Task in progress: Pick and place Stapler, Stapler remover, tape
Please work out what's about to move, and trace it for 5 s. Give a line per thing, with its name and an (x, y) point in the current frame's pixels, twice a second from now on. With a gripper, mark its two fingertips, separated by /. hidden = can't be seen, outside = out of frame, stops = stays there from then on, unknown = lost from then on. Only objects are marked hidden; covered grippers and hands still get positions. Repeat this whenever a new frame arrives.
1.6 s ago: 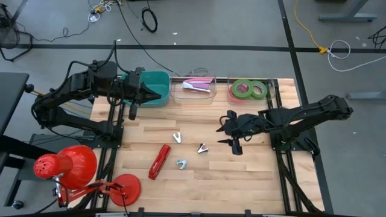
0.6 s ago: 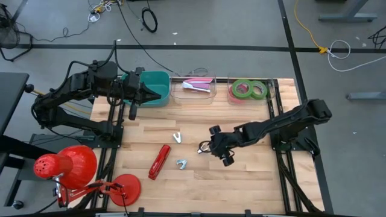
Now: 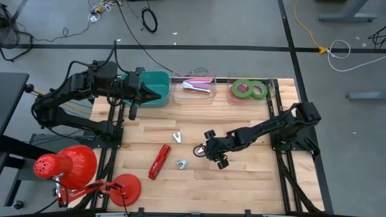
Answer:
black staple remover: (203, 148) (203, 148) (203, 148) (203, 148) (203, 148) (201, 144) (200, 129) (202, 114) (212, 99) (223, 90) (222, 90)
robot's left gripper: (161, 97)/(161, 98) (161, 97)/(161, 98) (161, 97)/(161, 98) (161, 97)/(161, 98) (161, 97)/(161, 98) (161, 97)/(161, 98) (161, 97)/(161, 98) (162, 96)/(161, 96) (164, 93)/(164, 94) (175, 87)/(175, 88) (196, 83)/(196, 85)
robot's right gripper: (207, 157)/(205, 150) (207, 157)/(204, 152) (206, 154)/(204, 150) (206, 153)/(205, 150) (205, 152)/(205, 151) (205, 149)/(204, 148) (204, 134)/(204, 134) (207, 120)/(207, 119) (217, 105)/(217, 104) (228, 97)/(228, 97) (229, 97)/(229, 96)

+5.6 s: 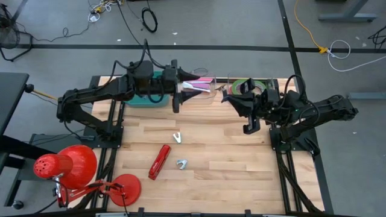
black staple remover: (222, 90) (220, 91) (218, 91) (217, 91) (217, 91) (217, 91) (217, 91) (217, 91) (217, 91) (206, 90) (193, 89)
robot's left gripper: (200, 78)/(201, 92) (200, 77)/(202, 91) (202, 77)/(203, 91) (213, 81)/(213, 95) (214, 85)/(214, 96) (214, 87)/(214, 94) (214, 87)/(214, 94) (214, 88)/(214, 89) (214, 89)/(214, 89) (213, 90)/(213, 90) (195, 85)/(195, 85)
robot's right gripper: (228, 97)/(228, 97) (226, 98)/(226, 97) (225, 97)/(225, 97) (223, 96)/(223, 96) (222, 96)/(222, 95) (221, 95)/(222, 95) (221, 95)/(221, 95) (221, 95)/(221, 95) (221, 95)/(221, 95) (222, 96)/(223, 90) (238, 89)/(238, 81)

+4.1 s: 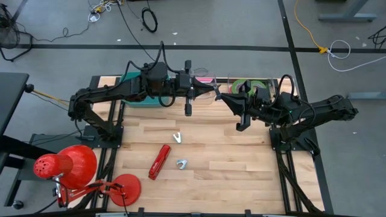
black staple remover: (217, 91) (203, 90) (190, 89) (176, 88) (161, 87) (155, 91) (156, 94) (157, 95) hidden hidden hidden
robot's left gripper: (214, 89)/(214, 89) (212, 90)/(212, 90) (190, 85)/(190, 85) (173, 88)/(173, 88) (158, 85)/(158, 85) (148, 92)/(148, 92) (149, 95)/(149, 95) (148, 94)/(154, 99) (153, 96)/(158, 102) (163, 89)/(167, 96) (172, 102)/(173, 111)
robot's right gripper: (221, 95)/(221, 95) (224, 95)/(225, 87) (237, 90)/(238, 82) (233, 93)/(234, 87) (229, 98)/(230, 91) stops

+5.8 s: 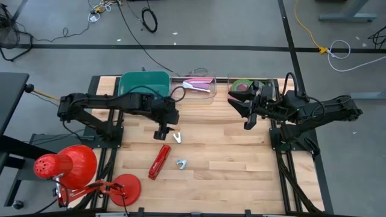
robot's left gripper: (177, 120)/(174, 130) (179, 128)/(175, 137) (175, 131)/(171, 139) (179, 130)/(175, 138) (177, 129)/(173, 137) (177, 133)/(173, 141) (176, 135)/(173, 139) (179, 134)/(176, 138) (185, 128)/(183, 132) (186, 131)/(183, 134) (186, 131)/(182, 134)

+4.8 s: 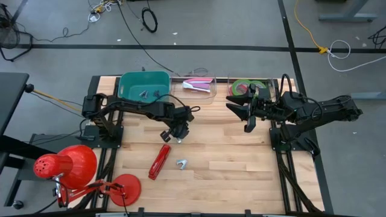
white staple remover: (177, 137) (177, 137) (177, 137) (178, 138) (179, 138) (180, 137) (181, 133) (184, 126) (187, 115) (186, 100) (180, 96)
robot's left gripper: (186, 131)/(182, 134) (186, 133)/(182, 136) (184, 134)/(180, 136) (181, 134)/(179, 136) (180, 135)/(180, 135) (180, 135)/(180, 135) (182, 131)/(182, 131) (184, 125)/(184, 125) (187, 113)/(187, 113) (183, 97)/(183, 97) (177, 96)/(177, 96)

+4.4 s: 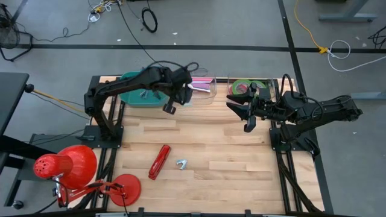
white staple remover: (188, 101) (181, 97) (174, 93) (168, 89) (163, 93) (155, 91) (149, 84) (148, 82) (148, 85) (149, 88) (149, 89)
robot's left gripper: (184, 99)/(184, 100) (179, 96)/(179, 96) (171, 91)/(171, 91) (163, 85)/(163, 85) (160, 93)/(160, 93) (151, 90)/(151, 90) (144, 84)/(144, 84) (144, 85)/(144, 85) (146, 86)/(146, 86) stops

